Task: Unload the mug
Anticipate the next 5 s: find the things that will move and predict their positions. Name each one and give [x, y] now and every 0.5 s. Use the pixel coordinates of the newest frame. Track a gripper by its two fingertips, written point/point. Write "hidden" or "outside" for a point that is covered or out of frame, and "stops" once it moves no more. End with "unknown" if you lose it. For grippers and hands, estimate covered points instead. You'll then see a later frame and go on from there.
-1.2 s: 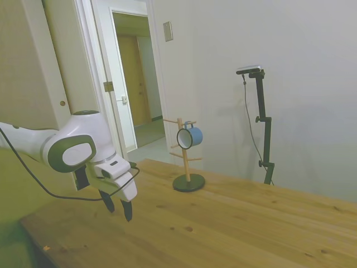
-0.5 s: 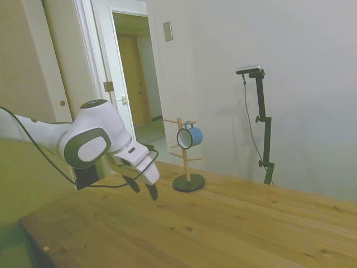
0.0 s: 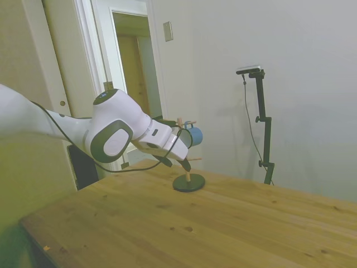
blue enamel mug: [190, 137] [190, 137] [190, 137] [190, 137] [190, 137] [190, 137] [191, 137] [192, 136] [192, 134] [196, 133] [183, 144]
gripper: [188, 170]/[171, 166] [197, 150]/[181, 149] [201, 140]/[187, 141] [203, 139]/[189, 140] [206, 138]/[192, 139] [206, 138]/[194, 139] [203, 138]/[198, 138] [201, 138]/[201, 138] [200, 134]/[200, 134] [206, 131]/[206, 131] [195, 143]/[195, 143]

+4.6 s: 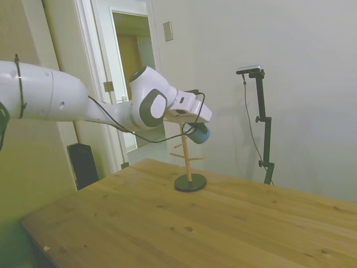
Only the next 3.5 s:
blue enamel mug: [197, 132] [179, 150] [173, 175] [168, 200] [165, 213] stops
gripper: [206, 131]/[206, 131] [183, 152]/[183, 152] [165, 185]/[165, 185] [174, 206]/[174, 206] [175, 215]/[175, 215] [175, 216]/[175, 216] [177, 216]/[174, 216] [180, 214]/[170, 211]

